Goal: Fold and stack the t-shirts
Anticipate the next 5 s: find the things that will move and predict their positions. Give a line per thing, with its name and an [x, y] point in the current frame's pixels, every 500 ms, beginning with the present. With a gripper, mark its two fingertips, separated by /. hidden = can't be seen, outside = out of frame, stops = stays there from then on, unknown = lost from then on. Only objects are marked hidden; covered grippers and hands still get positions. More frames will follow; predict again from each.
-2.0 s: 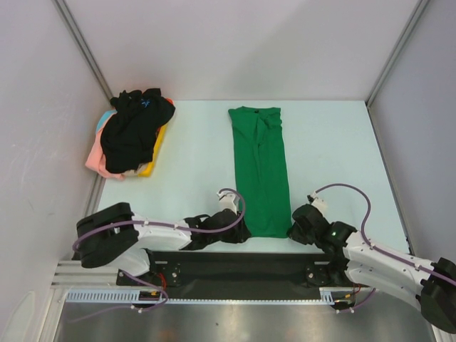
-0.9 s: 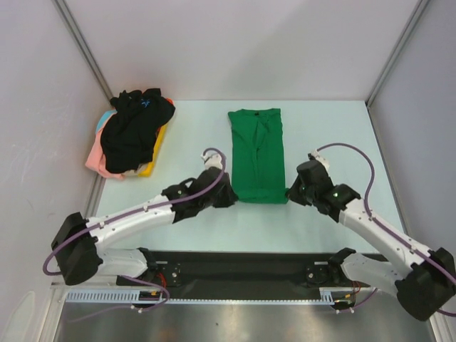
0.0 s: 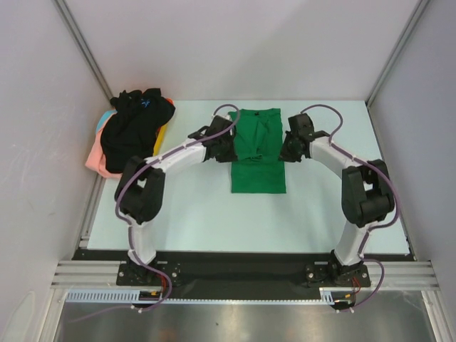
green t-shirt: [257, 151] [259, 149] [260, 148] [260, 148] [260, 148] [259, 148] [259, 158] [256, 175] [252, 181] [252, 173] [252, 170]
robot's left gripper: [234, 159]/[236, 159] [218, 137]/[230, 132] [220, 183]/[235, 181] [228, 187]/[242, 184] [229, 188]/[242, 184] [239, 185]/[248, 183] [236, 187]/[236, 187] [230, 224]/[230, 224] [229, 199]/[229, 199] [226, 170]/[226, 170] [226, 155]/[226, 155]
robot's right gripper: [282, 159]/[282, 159] [287, 126]/[305, 134] [285, 176]/[300, 184] [286, 179]/[291, 182] [285, 180]/[287, 181] [285, 180]/[286, 181] [280, 192]/[280, 192] [282, 221]/[282, 221] [286, 195]/[286, 195] [281, 170]/[281, 170] [278, 153]/[278, 153]

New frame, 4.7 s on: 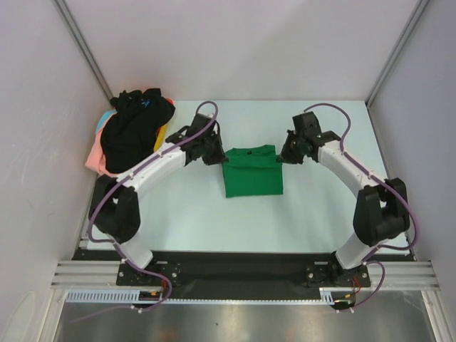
green t-shirt: [252, 172] [251, 168] [250, 163] [250, 162] [250, 163] [250, 164] [250, 164] [261, 158] [287, 144] [316, 127] [330, 121]
robot's left gripper: [226, 160]/[226, 160] [225, 151]/[225, 151] [212, 134]/[224, 128] [236, 154]/[249, 151] [228, 185]/[239, 183] [191, 161]/[211, 161] [160, 190]/[183, 189] [160, 190]/[183, 189] [157, 191]/[180, 190] [152, 189]/[175, 186] [152, 189]/[175, 186]
robot's right gripper: [280, 160]/[280, 160] [276, 150]/[276, 150] [278, 131]/[293, 139] [264, 158]/[277, 165] [267, 172]/[278, 179] [277, 156]/[294, 164] [270, 152]/[282, 157] [268, 156]/[268, 156] [310, 132]/[310, 132] [337, 123]/[337, 123] [350, 112]/[351, 112]

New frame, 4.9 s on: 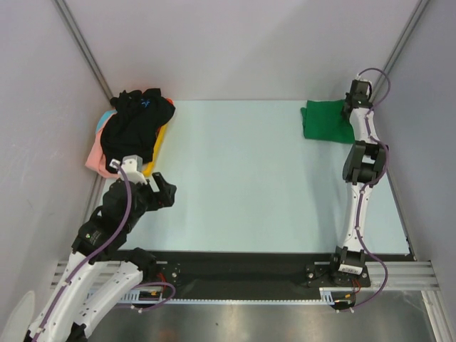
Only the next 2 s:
robot's right gripper: [349, 115]/[349, 115] [344, 103]/[361, 109] [343, 96]/[360, 106] [264, 165]/[284, 166] [252, 212]/[271, 208]

